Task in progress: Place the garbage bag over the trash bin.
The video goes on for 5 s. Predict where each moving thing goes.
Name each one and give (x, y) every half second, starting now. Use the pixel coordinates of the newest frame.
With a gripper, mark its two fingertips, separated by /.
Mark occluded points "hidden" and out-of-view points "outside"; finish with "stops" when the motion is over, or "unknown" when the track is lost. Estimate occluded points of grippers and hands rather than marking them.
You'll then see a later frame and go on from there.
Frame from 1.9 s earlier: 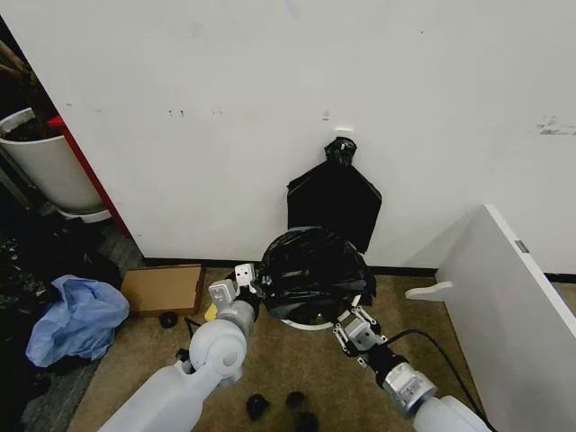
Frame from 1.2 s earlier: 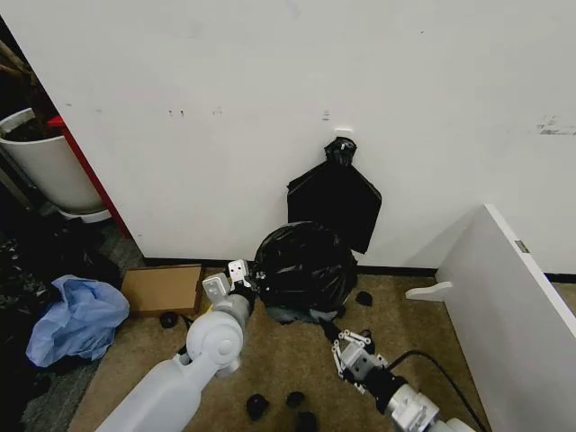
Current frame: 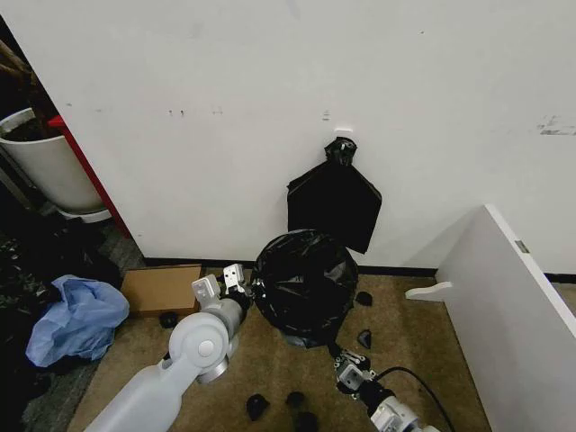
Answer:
black garbage bag: (304, 287) (295, 274) (289, 291) (285, 308) (290, 327) (293, 328) (295, 330) (297, 331) stops
white trash bin: (304, 285) (295, 274) (290, 290) (286, 306) (291, 322) (294, 322) (296, 325) (298, 326) stops
robot's left gripper: (263, 279)/(264, 278) (255, 268)/(255, 268) (239, 261)/(239, 261) (251, 282)/(252, 282) (259, 289)/(260, 290) (261, 289)/(262, 289) (262, 291)/(263, 292) (265, 292)/(266, 293) (271, 292)/(272, 292) (267, 293)/(267, 293) (266, 293)/(267, 293)
robot's right gripper: (327, 342)/(327, 342) (328, 344)/(320, 354) (355, 337)/(329, 357) (357, 292)/(333, 305) (352, 285)/(331, 283) (346, 289)/(332, 288) (332, 292)/(329, 292) (335, 285)/(335, 285) (339, 286)/(339, 286) (343, 283)/(338, 282) (337, 290)/(329, 290)

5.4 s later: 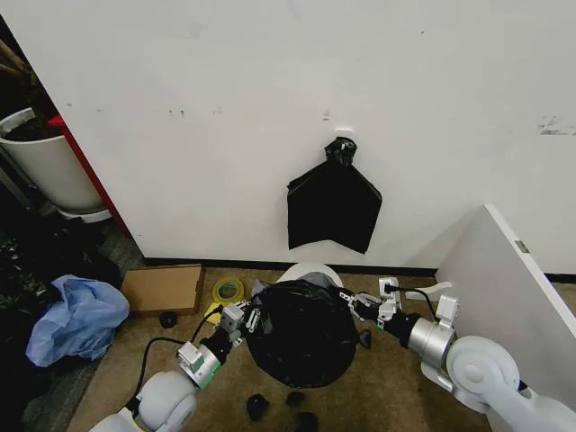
black garbage bag: (301, 330) (307, 334) (312, 336) (307, 336) (301, 325) (304, 305) (324, 302) (340, 313) (346, 322) (350, 325) (352, 329)
white trash bin: (302, 325) (308, 329) (313, 332) (308, 334) (301, 325) (304, 303) (325, 300) (339, 313) (345, 323) (348, 326) (350, 330)
robot's left gripper: (268, 291)/(268, 292) (274, 296)/(274, 296) (279, 297)/(279, 297) (274, 299)/(274, 299) (269, 297)/(269, 297) (265, 282)/(266, 282) (291, 277)/(292, 277) (305, 284)/(305, 284) (309, 293)/(309, 293) (306, 292)/(307, 292) (310, 302)/(311, 302)
robot's right gripper: (332, 288)/(332, 288) (335, 280)/(335, 280) (344, 278)/(343, 278) (356, 270)/(344, 270) (372, 280)/(347, 289) (366, 281)/(341, 287) (346, 300)/(341, 302) (330, 307)/(330, 307) (332, 310)/(332, 310) (341, 312)/(341, 312) (334, 311)/(334, 311)

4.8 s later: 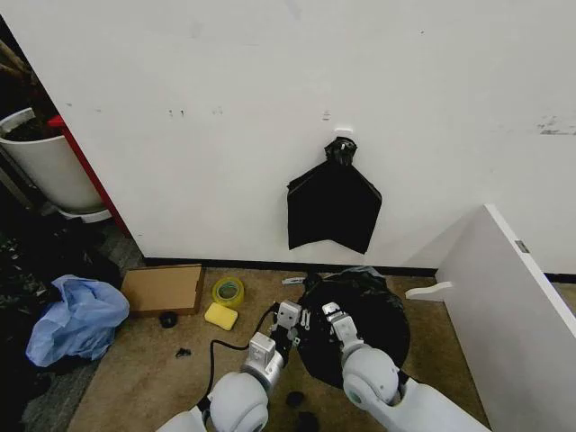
black garbage bag: (353, 328) (350, 331) (337, 317) (313, 306) stops
white trash bin: (351, 328) (348, 332) (336, 318) (311, 307) stops
robot's left gripper: (311, 297)/(312, 297) (308, 298)/(309, 298) (293, 290)/(293, 290) (272, 299)/(272, 299) (273, 300)/(280, 298) (256, 296)/(279, 292) (228, 279)/(266, 284) (202, 298)/(250, 305) (194, 299)/(242, 304) stops
robot's right gripper: (328, 311)/(327, 311) (331, 315)/(331, 315) (321, 300)/(320, 300) (379, 264)/(356, 268) (403, 284)/(360, 288) (403, 286)/(360, 288) (454, 290)/(405, 285) (467, 316)/(413, 313) (463, 326)/(411, 322) stops

